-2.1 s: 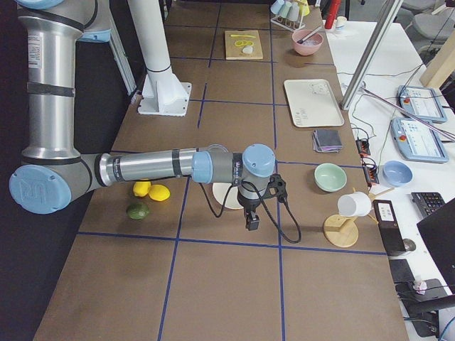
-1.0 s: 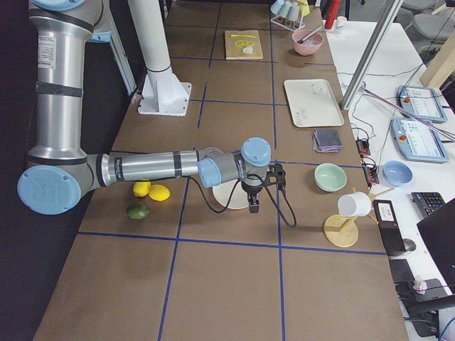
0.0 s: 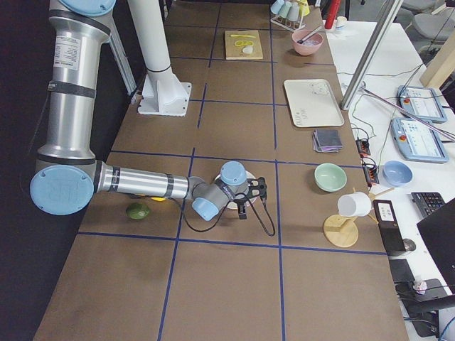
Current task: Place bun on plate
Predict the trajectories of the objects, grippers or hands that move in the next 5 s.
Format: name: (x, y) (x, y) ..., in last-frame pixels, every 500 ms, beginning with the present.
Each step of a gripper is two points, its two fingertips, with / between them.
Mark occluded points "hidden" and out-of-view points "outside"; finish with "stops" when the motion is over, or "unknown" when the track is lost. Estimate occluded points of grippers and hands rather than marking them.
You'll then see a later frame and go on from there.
cream round plate: (236, 190) (235, 184) (238, 168) (250, 134) (256, 105) (251, 99) (245, 99) (241, 98) stops
left gripper: (242, 219)/(242, 215) (238, 213)/(238, 209) (242, 197)/(241, 194) (257, 160)/(256, 157) (259, 124)/(258, 121) (252, 116)/(252, 113) (244, 114)/(244, 111) (242, 118)/(243, 115) (253, 133)/(255, 130) (264, 148)/(268, 144) (251, 183)/(256, 178)

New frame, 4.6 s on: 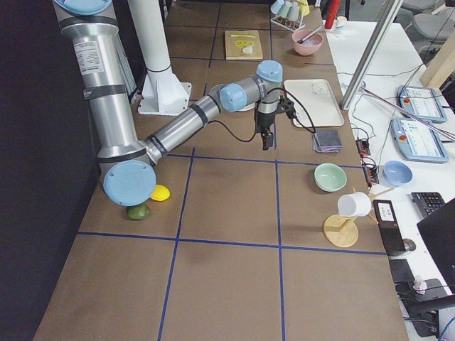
small white bun: (247, 50) (247, 50) (247, 50) (247, 50) (247, 50) (247, 50) (249, 51) (251, 52) (252, 53) (248, 68) (243, 83)
left gripper: (265, 151)/(270, 146) (249, 188)/(253, 184) (233, 226)/(237, 221) (225, 244)/(229, 240) stops
right gripper: outside outside outside outside (251, 29)/(252, 26) (245, 45)/(246, 43) (246, 51)/(247, 48) (249, 53)/(250, 50) (252, 55)/(253, 52) (248, 70)/(249, 66) (244, 86)/(244, 82)

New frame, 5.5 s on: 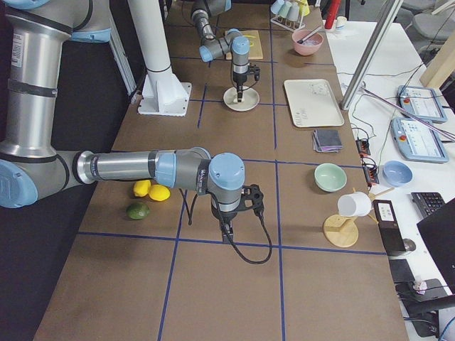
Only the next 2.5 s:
right gripper: (240, 102)/(240, 98) (250, 79)/(251, 75) (257, 63)/(258, 60) outside outside outside

